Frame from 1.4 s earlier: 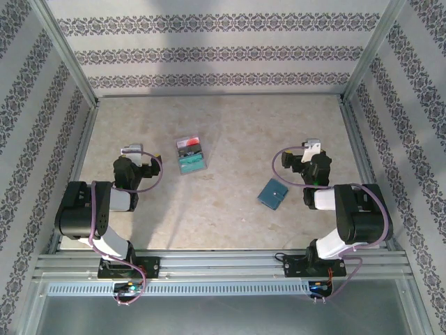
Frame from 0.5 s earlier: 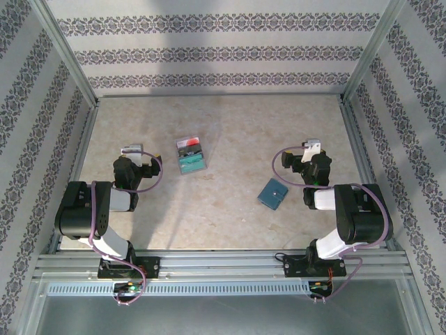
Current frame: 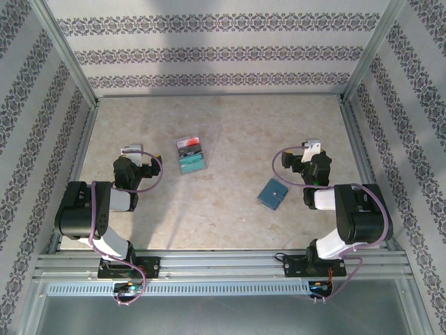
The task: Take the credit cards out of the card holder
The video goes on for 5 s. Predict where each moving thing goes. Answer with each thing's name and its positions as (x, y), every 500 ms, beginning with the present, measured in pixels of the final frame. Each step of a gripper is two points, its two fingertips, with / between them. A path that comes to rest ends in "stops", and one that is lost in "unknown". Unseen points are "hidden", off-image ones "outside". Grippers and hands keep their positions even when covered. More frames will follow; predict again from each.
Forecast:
blue card holder: (273, 193) (273, 193) (273, 193) (273, 193) (273, 193) (273, 193) (271, 192) (266, 190) (260, 186) (255, 182) (248, 176)
robot's left gripper: (133, 155)/(156, 155) (133, 154)/(156, 155) (118, 143)/(143, 140) (149, 149)/(173, 148) (156, 153)/(179, 152) (161, 154)/(183, 152) (164, 154)/(186, 153) (164, 154)/(186, 153) (183, 161)/(203, 162) (212, 181)/(229, 184) (227, 185)/(241, 189)
robot's right gripper: (288, 150)/(311, 149) (288, 150)/(311, 150) (302, 142)/(327, 147) (297, 165)/(318, 176) (276, 186)/(295, 198) (266, 188)/(286, 201) (259, 183)/(280, 193) (261, 187)/(280, 194) (258, 181)/(273, 187) (249, 174)/(264, 181) (241, 167)/(255, 175)

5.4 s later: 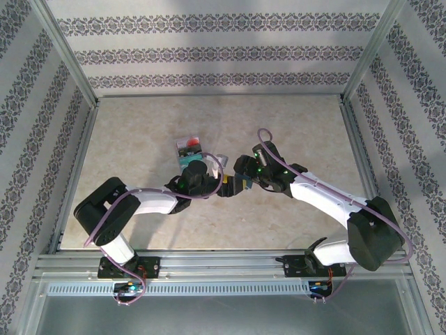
blue card holder: (245, 175) (243, 169) (240, 164) (238, 161) (232, 160) (221, 163) (219, 167) (218, 169) (217, 168) (215, 167) (214, 165)
robot's left gripper: (235, 179)/(246, 183) (240, 179)/(242, 180) (235, 173)/(237, 174) (234, 173)/(235, 174) (227, 168)/(235, 173) (217, 166)/(227, 171) (203, 160)/(212, 167) (213, 171)/(215, 174) (216, 172)/(218, 176) (217, 172)/(218, 174) (212, 166)/(214, 167)
robot's right gripper: (238, 166)/(252, 174) (237, 162)/(253, 171) (249, 148)/(264, 157) (238, 150)/(245, 154) (239, 151)/(242, 152) (226, 152)/(226, 152) (222, 155)/(223, 155) (220, 157)/(221, 156) (220, 156)/(220, 156) (222, 155)/(224, 154) (236, 157)/(241, 158)

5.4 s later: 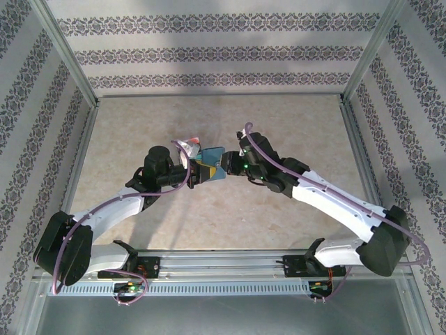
blue card holder: (213, 164) (213, 165) (212, 165) (210, 166) (210, 165) (211, 164) (214, 160) (217, 163) (220, 165) (222, 163) (224, 161)
robot's right gripper: (223, 160)/(227, 160) (216, 160)/(225, 161) (214, 161)/(223, 163) (213, 163)/(222, 164) (217, 164)/(220, 165) (226, 168)/(226, 168) (228, 168)/(243, 166) (225, 167)/(236, 162) (225, 167)/(229, 164) (229, 167)/(229, 166) (233, 165)/(234, 164)

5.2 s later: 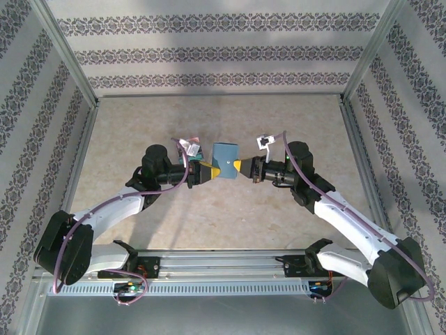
robot's left gripper: (218, 170)/(219, 171) (216, 167)/(216, 167) (217, 167)/(217, 167) (216, 164)/(217, 168) (217, 164)/(220, 168) (221, 161)/(225, 166) (226, 164)/(232, 170) (225, 167)/(233, 173) (226, 169)/(231, 172) (226, 166)/(232, 171) (225, 164)/(232, 170)

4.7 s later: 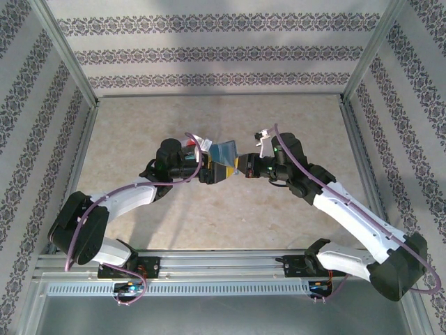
blue card holder: (225, 158) (225, 158) (226, 158) (226, 157) (227, 156) (229, 156) (229, 156) (230, 159) (231, 163) (232, 167) (233, 167)
robot's right gripper: (236, 162)/(236, 162) (239, 160)/(240, 160) (236, 159)/(238, 159) (237, 157)/(239, 157) (239, 155)/(242, 155) (243, 154)/(243, 154) (243, 154)/(244, 154) (243, 153)/(244, 153) (236, 160)/(250, 158) (234, 164)/(252, 160) (229, 163)/(238, 160)

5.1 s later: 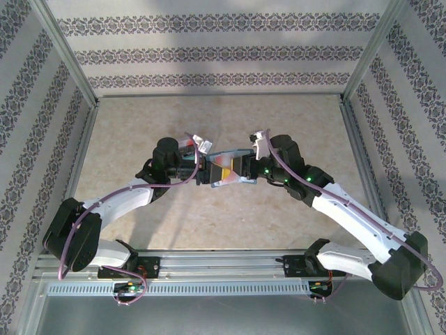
blue card holder: (233, 167) (233, 165) (233, 165) (233, 166) (232, 168) (231, 169) (229, 170) (231, 182) (234, 191) (232, 195) (231, 195)
robot's left gripper: (229, 170)/(230, 172) (228, 166)/(229, 168) (227, 164)/(227, 165) (225, 168)/(225, 168) (224, 169)/(224, 169) (224, 167)/(224, 168) (221, 170)/(221, 171) (225, 185)/(226, 185) (227, 189)/(228, 189) (225, 195)/(226, 194) (222, 195)/(224, 195)
robot's right gripper: (232, 162)/(238, 160) (236, 159)/(240, 159) (238, 158)/(241, 158) (232, 159)/(246, 159) (225, 159)/(244, 159) (230, 160)/(245, 160) (247, 162)/(264, 163) (262, 168)/(275, 170) (244, 183)/(246, 183) (243, 190)/(244, 190) (249, 195)/(251, 195)

